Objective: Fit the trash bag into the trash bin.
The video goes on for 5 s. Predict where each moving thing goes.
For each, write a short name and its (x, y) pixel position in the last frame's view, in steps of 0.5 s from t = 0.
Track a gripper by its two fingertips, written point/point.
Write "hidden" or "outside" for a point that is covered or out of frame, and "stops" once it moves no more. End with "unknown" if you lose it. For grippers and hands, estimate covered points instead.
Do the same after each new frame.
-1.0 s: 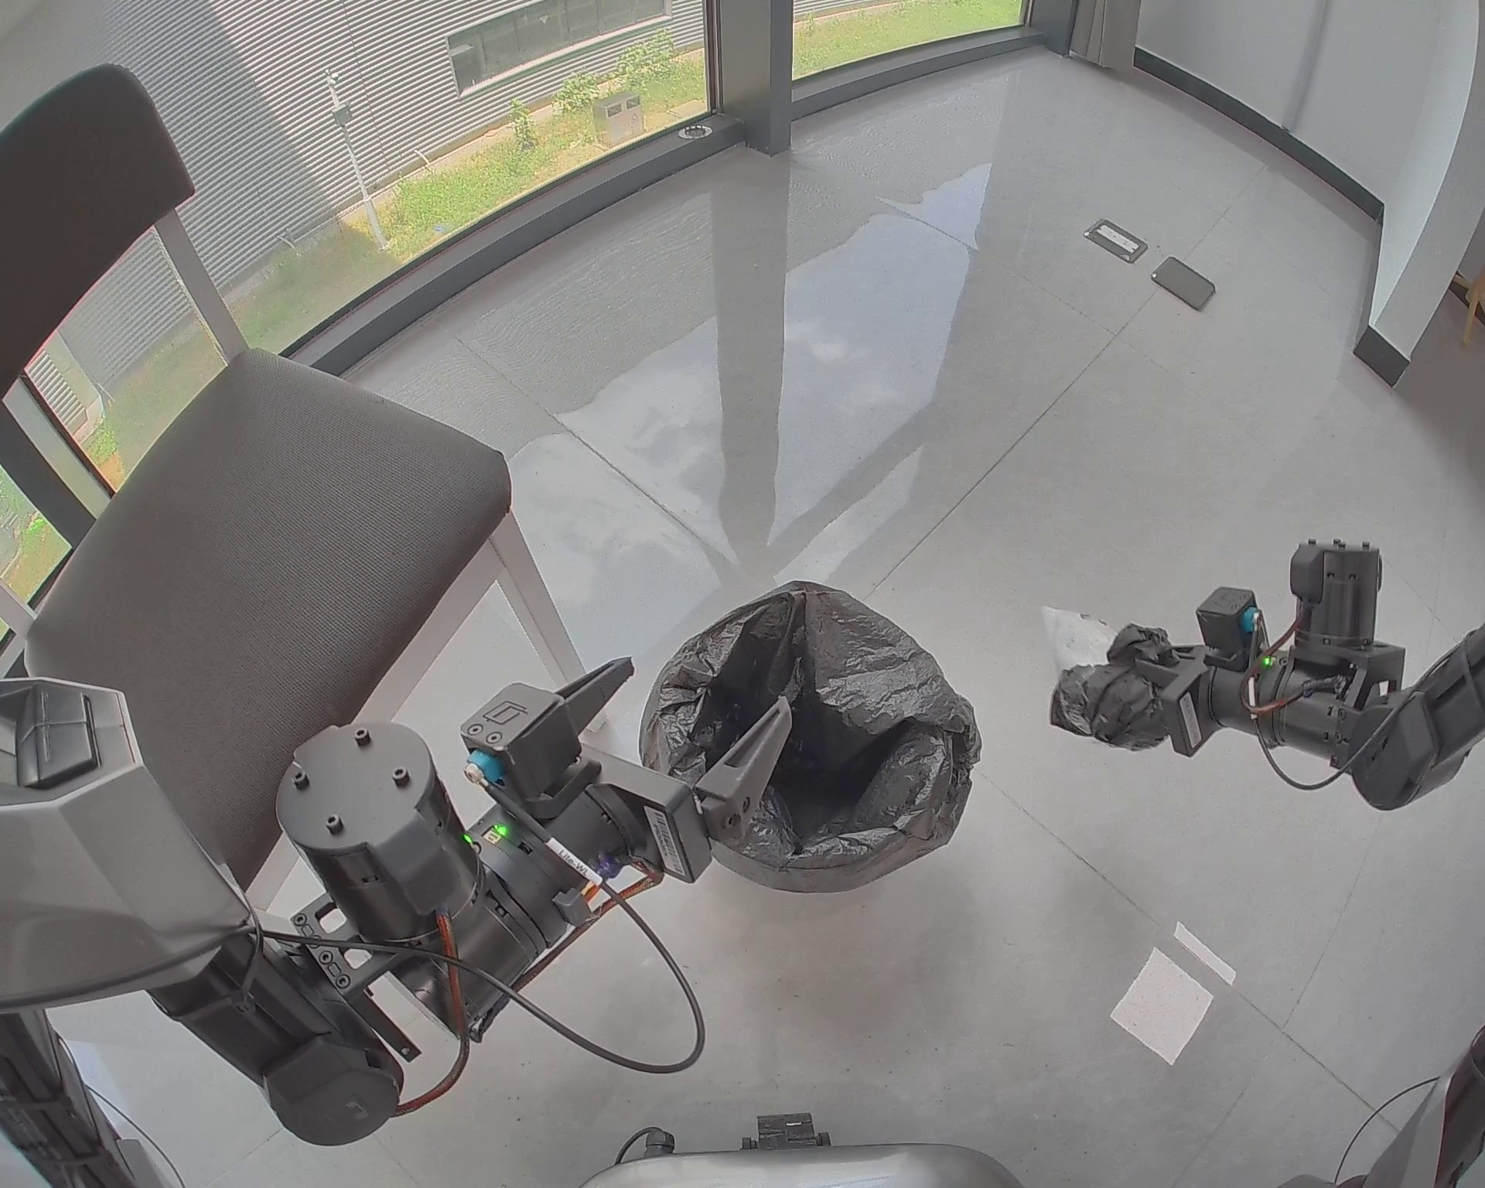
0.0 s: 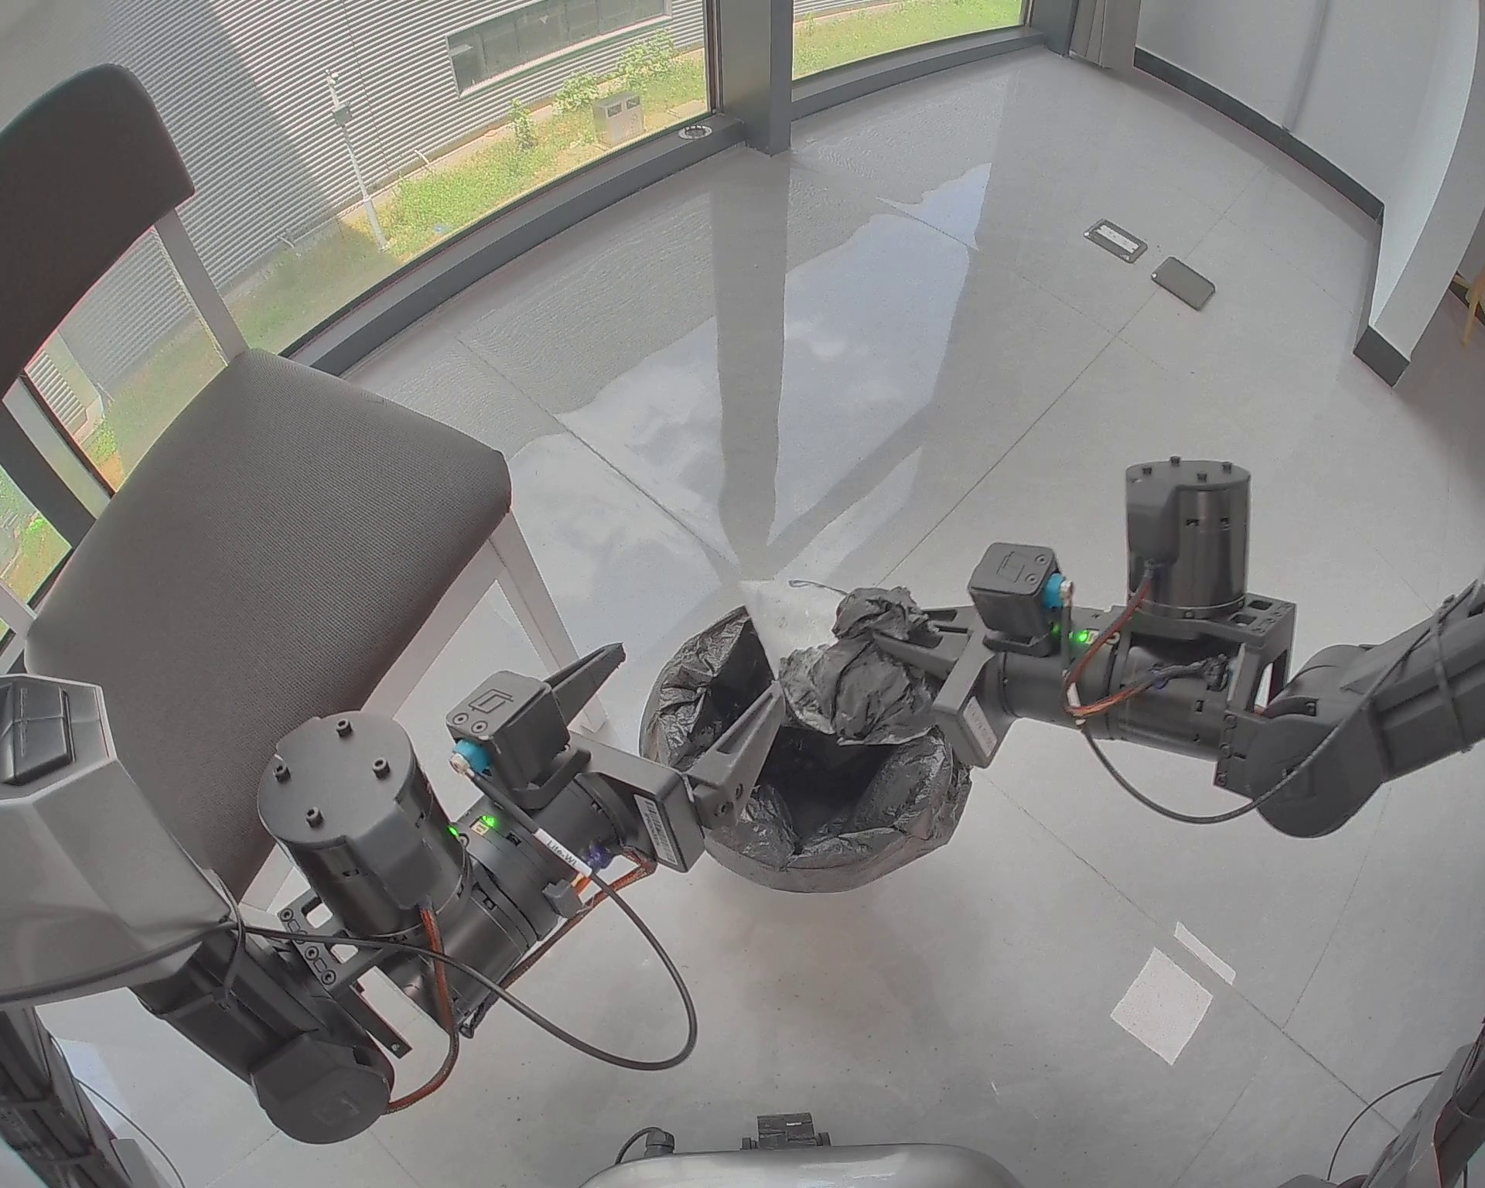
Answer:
crumpled black and white plastic bundle: (845, 664) (810, 750) (849, 752) (831, 726) (813, 730) (804, 733) (806, 748) (805, 757) stops
robot's left gripper: (623, 654)/(778, 701) (623, 653)/(777, 701) (623, 652)/(778, 699) (624, 658)/(778, 706) (623, 658)/(777, 706) (623, 664)/(776, 712) (623, 666)/(776, 715) (613, 655)/(765, 701) (556, 609)/(706, 654) (308, 454)/(448, 463) (59, 538)/(166, 536)
robot's right gripper: (892, 622)/(896, 616) (833, 716)/(837, 710) (870, 713)/(873, 708) (838, 687)/(842, 682) (833, 702)/(837, 696) (823, 705)/(827, 700) (808, 730)/(839, 683) (791, 700)/(858, 603) (926, 452)/(1036, 383) (1296, 380)/(1394, 364) (1456, 570)/outside

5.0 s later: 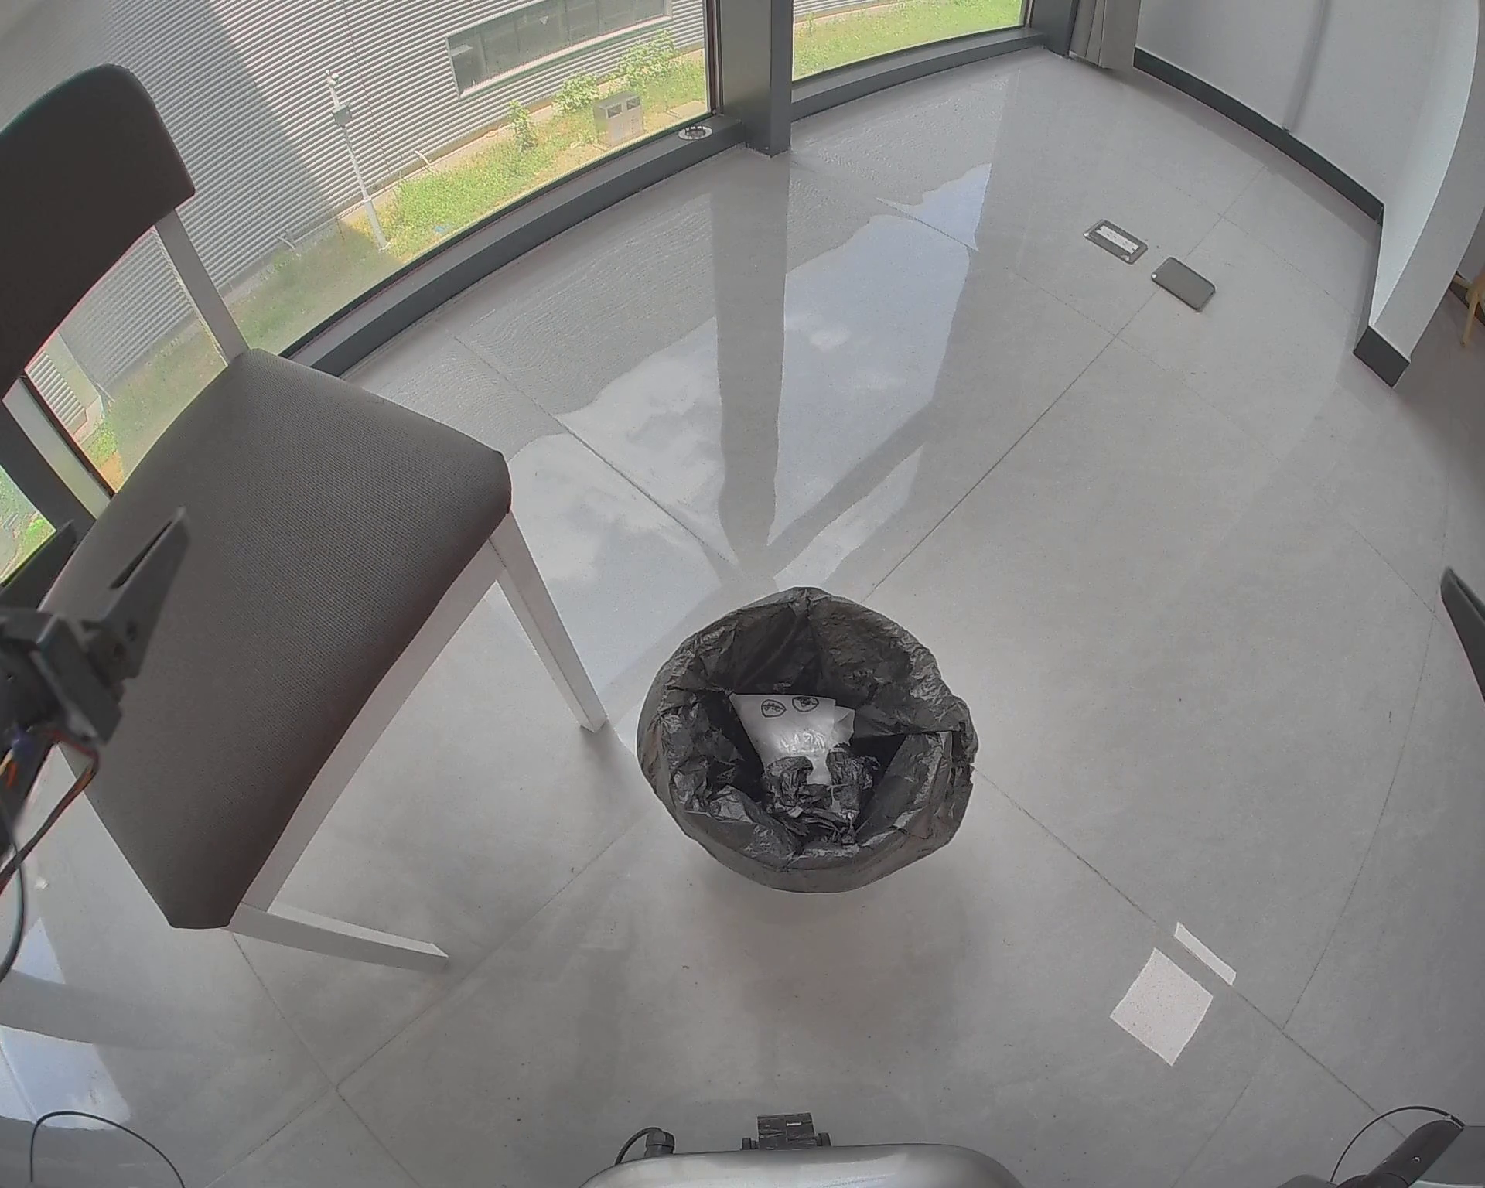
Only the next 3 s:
robot's left gripper: (59, 538)/(166, 536) outside outside/(20, 996) (44, 973)/(144, 1027) (78, 1001)/(183, 1057) stops
robot's right gripper: (1456, 570)/outside (1480, 875)/outside (1392, 1010)/(1468, 929) (1400, 997)/(1476, 926) (1384, 1013)/(1462, 939) (1420, 969)/outside (1396, 995)/(1477, 936)

